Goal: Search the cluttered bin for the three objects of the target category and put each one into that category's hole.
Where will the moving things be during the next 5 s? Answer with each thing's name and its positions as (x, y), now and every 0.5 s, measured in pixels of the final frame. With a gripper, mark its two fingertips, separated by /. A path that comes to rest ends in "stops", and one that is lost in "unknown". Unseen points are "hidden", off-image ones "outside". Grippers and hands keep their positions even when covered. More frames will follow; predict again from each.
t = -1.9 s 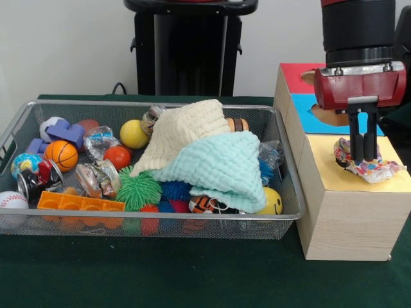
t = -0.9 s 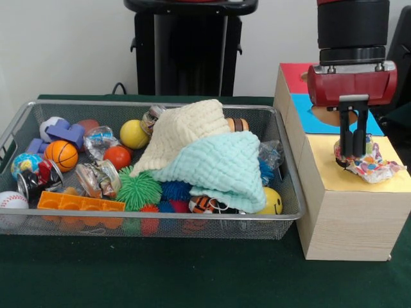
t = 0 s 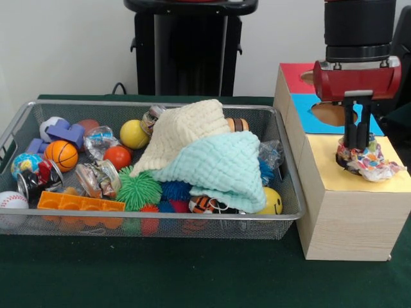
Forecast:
gripper: (352, 147)/(352, 147) (348, 151)/(348, 151) (335, 162)/(335, 162) (335, 164)/(335, 164) (344, 159)/(344, 159) (346, 155)/(346, 155) (347, 157)/(347, 157) (342, 166)/(342, 166) (340, 180)/(340, 180) (339, 192)/(339, 192) (340, 185)/(340, 185)

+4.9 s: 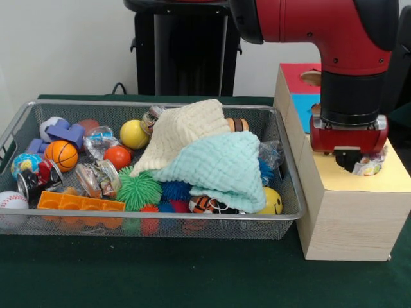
crumpled polka-dot wrapping paper: (367, 164) (369, 150) (368, 160) stops
gripper: (340, 189)/(340, 189) (351, 127)/(351, 127) (372, 47)/(372, 47) (383, 38)/(383, 38) (397, 81)/(397, 81) (398, 87)/(398, 87) (392, 90)/(392, 90) (370, 98)/(370, 98) (350, 104)/(350, 104) (338, 114)/(338, 114) (348, 122)/(348, 122)

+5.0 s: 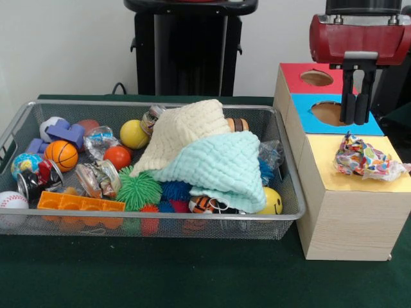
gripper: (349, 122)/(349, 122) (353, 123)/(353, 123) (368, 122)/(368, 122) (386, 128)/(386, 128) (366, 140)/(366, 140) (353, 143)/(353, 143) (355, 143)/(355, 143) (359, 144)/(359, 144) (354, 150)/(354, 150) (348, 156)/(348, 156) (348, 156)/(348, 156)

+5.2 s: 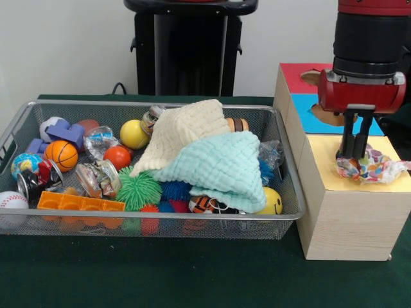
gripper: (347, 157)/(347, 157) (341, 166)/(341, 166) (341, 167)/(341, 167) (342, 167)/(342, 167) (343, 169)/(343, 169) (345, 170)/(345, 170) (346, 171)/(346, 171) (346, 171)/(346, 171) (345, 170)/(345, 170) (343, 169)/(343, 169) (342, 168)/(342, 168)

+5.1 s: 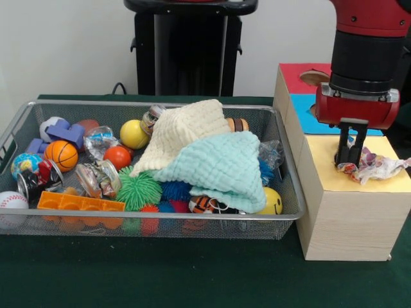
crumpled polka-dot wrapping paper: (371, 164) (370, 161) (369, 158) (368, 154) (368, 153) (369, 152) (375, 157) (378, 158) (377, 158) (375, 159) (372, 163)
gripper: (341, 167)/(341, 167) (340, 163)/(340, 163) (338, 151)/(338, 151) (334, 146)/(334, 146) (335, 145)/(335, 145) (335, 145)/(335, 145) (349, 146)/(349, 146) (361, 146)/(361, 146) (356, 150)/(356, 150) (346, 162)/(346, 162) (342, 172)/(342, 172)

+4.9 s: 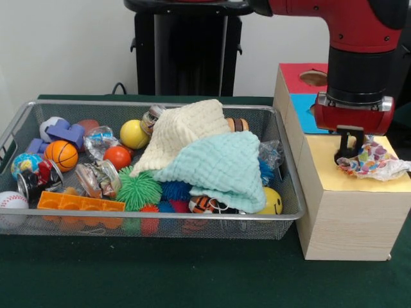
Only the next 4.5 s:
gripper: (343, 169)/(343, 169) (341, 177)/(341, 177) (335, 192)/(335, 192) (335, 200)/(335, 200) (337, 191)/(337, 191) (346, 127)/(346, 127) (332, 87)/(332, 87) (331, 86)/(331, 86) (352, 80)/(352, 80) (358, 82)/(358, 82)

